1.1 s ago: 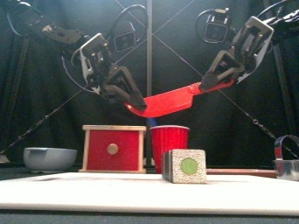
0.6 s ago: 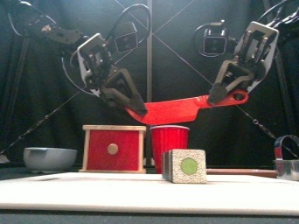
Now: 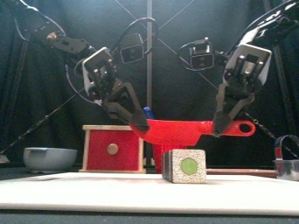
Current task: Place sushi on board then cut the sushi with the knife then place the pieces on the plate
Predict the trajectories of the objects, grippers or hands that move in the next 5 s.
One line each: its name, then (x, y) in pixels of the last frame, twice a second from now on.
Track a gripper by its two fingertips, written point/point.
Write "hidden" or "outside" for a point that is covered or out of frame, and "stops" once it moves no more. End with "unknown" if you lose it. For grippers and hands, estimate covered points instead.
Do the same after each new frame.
red plastic knife: (187, 131) (187, 130) (188, 135) (188, 139) (188, 145) (187, 151) (186, 156) (188, 150) (190, 142) (193, 135) (194, 138)
robot's left gripper: (137, 114)/(136, 109) (133, 115)/(133, 109) (134, 123)/(133, 118) (133, 125)/(132, 120) (132, 139)/(131, 135) (131, 147)/(130, 144) (133, 146)/(133, 144) (133, 117)/(131, 112) (131, 119)/(130, 114) (132, 122)/(130, 117) (133, 123)/(131, 117)
robot's right gripper: (217, 125)/(217, 126) (218, 124)/(218, 125) (218, 125)/(218, 126) (219, 129)/(218, 130) (222, 141)/(222, 141) (224, 149)/(224, 150) (216, 146)/(216, 147) (217, 114)/(216, 115) (224, 122)/(224, 123) (228, 128)/(228, 129) (230, 133)/(230, 134)

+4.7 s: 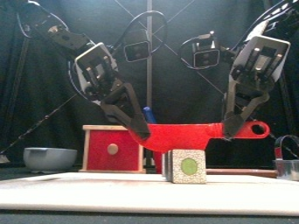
red plastic knife: (193, 136) (194, 139) (195, 155) (196, 142) (196, 129) (197, 121) (199, 128) (200, 131) (199, 129) (197, 128) (199, 133)
robot's left gripper: (133, 123)/(131, 118) (132, 123)/(131, 118) (129, 141)/(127, 137) (126, 146)/(124, 141) (129, 117)/(128, 110) (126, 107)/(124, 98) (125, 113)/(123, 104) (124, 118)/(122, 109) (123, 113)/(121, 104) (122, 113)/(119, 105) (122, 117)/(120, 108)
robot's right gripper: (229, 128)/(228, 129) (230, 134)/(229, 135) (234, 146)/(233, 146) (242, 151)/(241, 152) (231, 122)/(231, 123) (238, 114)/(237, 115) (242, 123)/(241, 124) (243, 126)/(242, 127) (239, 120)/(238, 122) (241, 123)/(240, 124) (243, 125)/(242, 126)

